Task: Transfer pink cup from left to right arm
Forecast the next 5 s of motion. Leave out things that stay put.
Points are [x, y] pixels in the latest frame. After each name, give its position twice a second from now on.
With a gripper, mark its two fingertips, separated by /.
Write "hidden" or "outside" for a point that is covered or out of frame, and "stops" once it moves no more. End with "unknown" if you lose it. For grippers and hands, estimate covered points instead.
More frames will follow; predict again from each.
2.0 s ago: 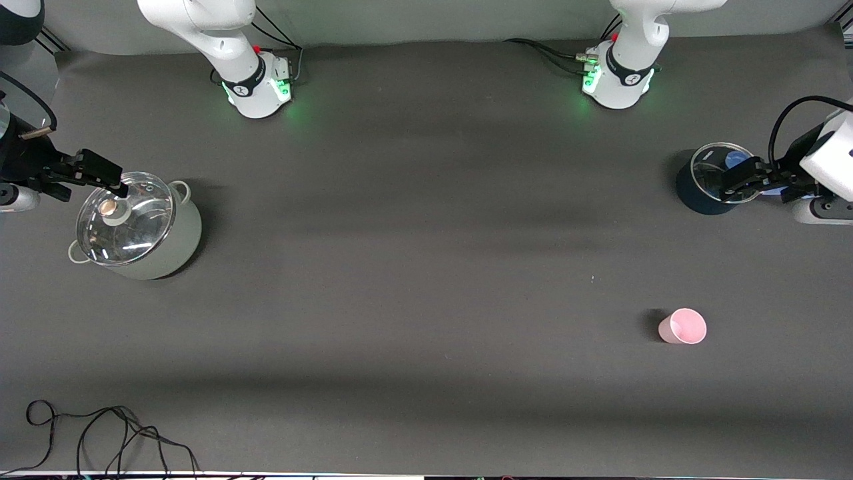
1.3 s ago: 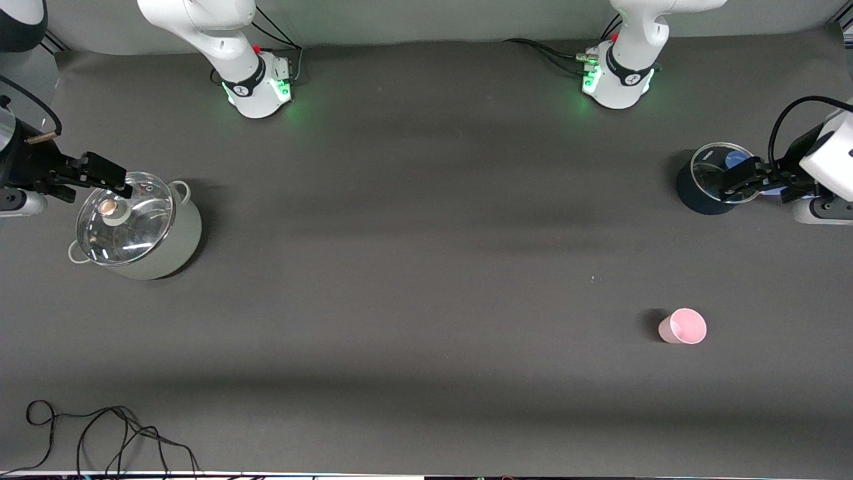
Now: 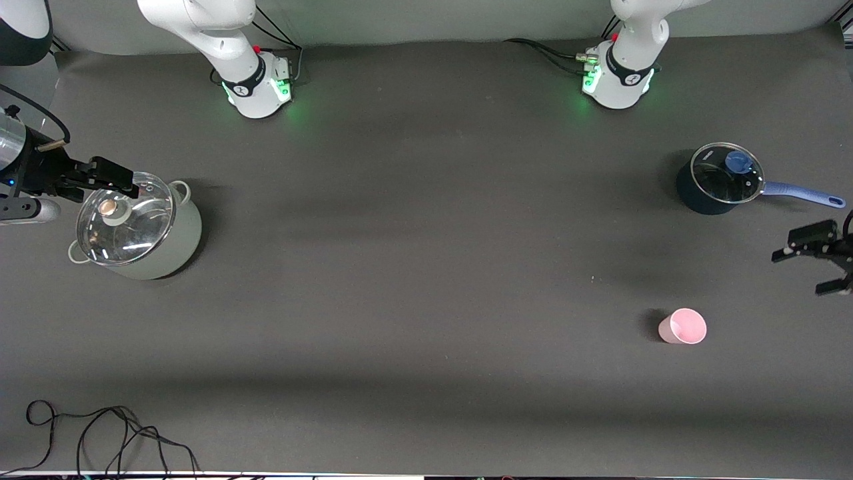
pink cup: [682, 327] [682, 327] [682, 327] [682, 327] [682, 327] [682, 329] [682, 332] [672, 341] [623, 337] [535, 294] [456, 253]
robot's left gripper: [774, 260]/[814, 290] [751, 279]/[773, 315] [716, 297]/[736, 333] [695, 304]/[717, 337] [678, 314]/[701, 347] [666, 321]/[689, 353] [662, 328]/[678, 351] [658, 333]/[673, 357] [601, 334]/[618, 361] [523, 307]/[542, 338] [432, 246]/[452, 276]

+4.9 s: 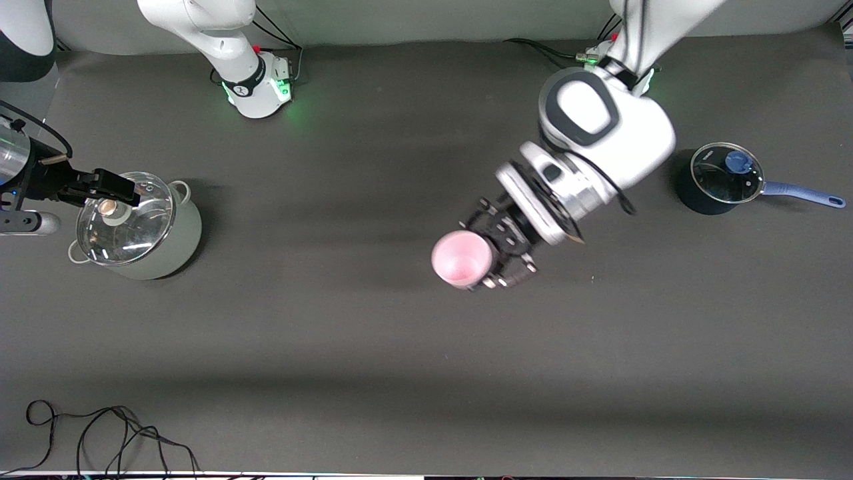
pink cup: [462, 259] [425, 231] [409, 219] [409, 219] [410, 219] [411, 221] [410, 221] [404, 218] [403, 220] [365, 243] [315, 257]
robot's left gripper: [448, 259]/[468, 289] [400, 218]/[419, 246] [401, 219]/[420, 247] [402, 220]/[422, 247] [401, 221]/[422, 248] [402, 222]/[423, 249] [403, 222]/[423, 249] [398, 218]/[417, 245] [400, 216]/[429, 251] [409, 222]/[444, 259] [454, 269]/[489, 301]
robot's right gripper: [87, 201]/[137, 202] [133, 185]/[174, 201] [230, 167]/[261, 200] [321, 179]/[348, 215] [354, 179]/[384, 212] [371, 183]/[403, 214] [379, 196]/[401, 217] [391, 209]/[393, 211] [391, 210]/[393, 211] [357, 232]/[359, 233] [253, 255]/[255, 256]

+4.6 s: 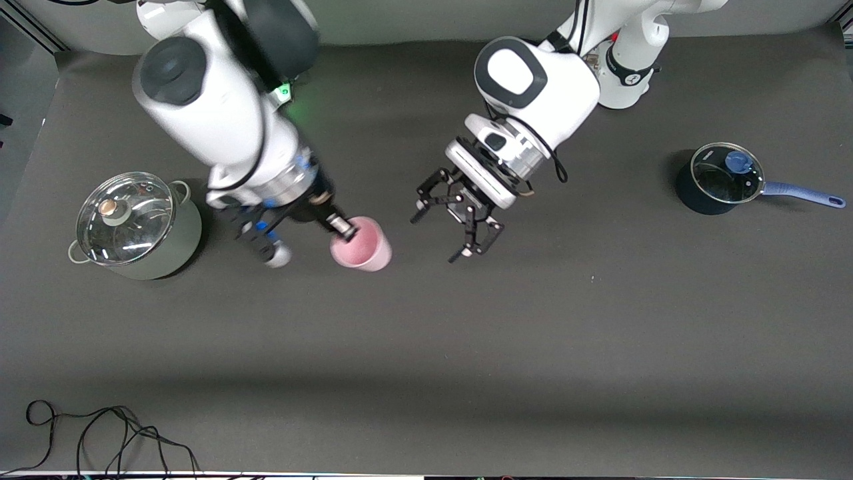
pink cup: [361, 245] [310, 259] [259, 272] [210, 285] [231, 295] [241, 296] stops
robot's left gripper: [413, 225]/[448, 261] [458, 273]/[493, 305] [480, 280]/[509, 315] [512, 271]/[533, 306] [583, 231]/[609, 259] [657, 224]/[702, 244] [733, 210]/[786, 219] [723, 210]/[778, 216] [723, 203]/[779, 207] [718, 199]/[774, 203] [715, 198]/[772, 202]
robot's right gripper: [348, 236]/[350, 237] [240, 256]/[242, 257] [171, 262]/[173, 262] [194, 283]/[196, 284] [218, 294]/[220, 294] [229, 296]/[233, 297] [211, 295]/[238, 299] [169, 268]/[207, 273] [109, 201]/[155, 205] [97, 182]/[145, 187] [99, 185]/[147, 191]

